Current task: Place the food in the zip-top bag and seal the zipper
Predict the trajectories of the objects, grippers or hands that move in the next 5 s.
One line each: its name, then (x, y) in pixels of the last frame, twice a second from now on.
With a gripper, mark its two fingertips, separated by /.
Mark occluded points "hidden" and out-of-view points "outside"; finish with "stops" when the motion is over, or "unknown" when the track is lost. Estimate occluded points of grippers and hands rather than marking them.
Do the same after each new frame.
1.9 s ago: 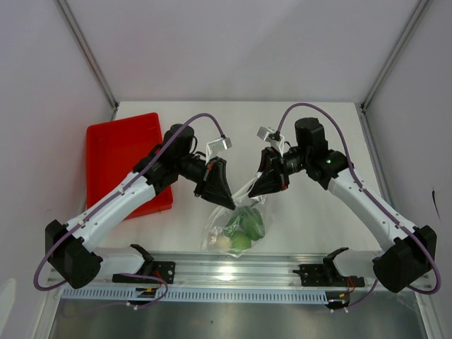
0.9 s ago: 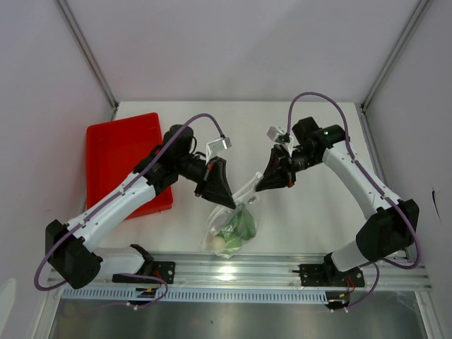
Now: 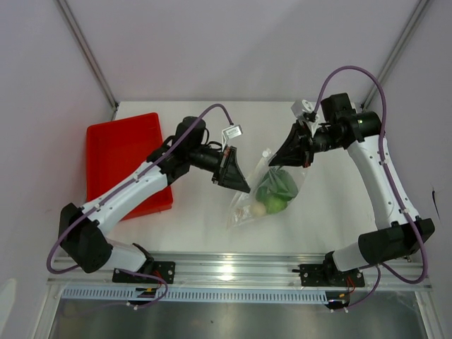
clear zip-top bag with vegetables: (268, 190) (260, 199) (248, 196) (246, 195) (244, 199) (244, 198) (246, 200) (244, 203) (242, 208) (241, 212) (238, 215)
robot's left gripper: (251, 190)/(251, 190) (253, 184)/(253, 184) (249, 183)/(249, 183) (244, 182)/(244, 182) (244, 184)/(244, 184) (244, 186)/(244, 186) (245, 186)/(245, 186) (243, 191)/(243, 191) (240, 195)/(240, 195) stops
robot's right gripper: (269, 163)/(269, 163) (264, 173)/(264, 173) (270, 186)/(261, 165) (273, 177)/(265, 155) (286, 175)/(280, 136) (291, 147)/(292, 110) (288, 181)/(292, 149) (268, 143)/(283, 115) (282, 150)/(295, 144) (259, 196)/(260, 178) (260, 199)/(260, 192)

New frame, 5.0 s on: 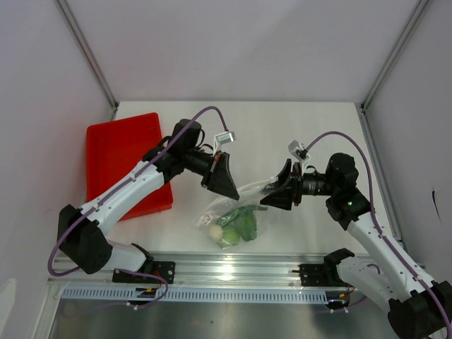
clear zip-top bag with vegetables: (237, 216) (244, 208) (239, 208) (239, 209) (239, 210) (239, 210) (243, 213) (255, 211) (262, 205) (270, 199) (274, 193)
robot's left gripper: (239, 197)/(239, 197) (240, 194)/(240, 196) (240, 167)/(244, 185) (257, 175)/(259, 181) (264, 184)/(265, 187) (265, 187)/(265, 187) (263, 191)/(263, 191) (247, 191)/(247, 191) (233, 195)/(233, 196) (222, 198)/(222, 198) (210, 186)/(225, 201)
robot's right gripper: (260, 200)/(260, 191) (259, 189)/(259, 189) (253, 195)/(253, 195) (252, 197)/(252, 197) (251, 198)/(251, 198) (252, 197)/(252, 197) (256, 193)/(256, 193) (260, 188)/(260, 188) (275, 177)/(275, 177) (292, 169)/(292, 169) (293, 167)/(293, 167)

